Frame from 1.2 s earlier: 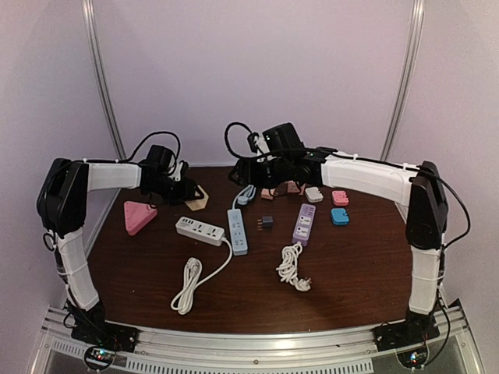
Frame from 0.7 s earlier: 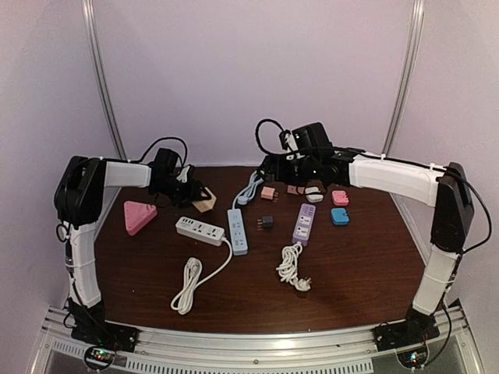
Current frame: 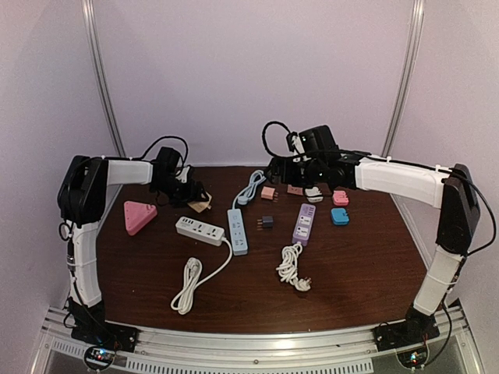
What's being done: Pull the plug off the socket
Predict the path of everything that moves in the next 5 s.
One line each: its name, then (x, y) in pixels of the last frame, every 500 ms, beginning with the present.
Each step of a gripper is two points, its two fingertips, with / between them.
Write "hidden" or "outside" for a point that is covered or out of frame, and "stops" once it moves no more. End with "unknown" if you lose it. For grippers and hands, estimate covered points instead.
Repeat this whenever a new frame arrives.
robot's left gripper: (192, 204)/(208, 200) (186, 197)/(207, 193) (180, 178)/(202, 177) (182, 191)/(205, 192) (177, 194)/(200, 195) (171, 195)/(195, 195) (170, 194)/(194, 194) (145, 177)/(171, 179) (118, 196)/(145, 199) (111, 204)/(138, 207) (119, 201)/(145, 207)
robot's right gripper: (265, 173)/(288, 178) (267, 175)/(293, 179) (283, 173)/(309, 178) (284, 173)/(310, 178) (286, 175)/(312, 180) (289, 177)/(315, 183) (298, 176)/(324, 181) (344, 179)/(373, 183) (390, 192)/(416, 201) (382, 199)/(407, 205) (380, 197)/(405, 200)

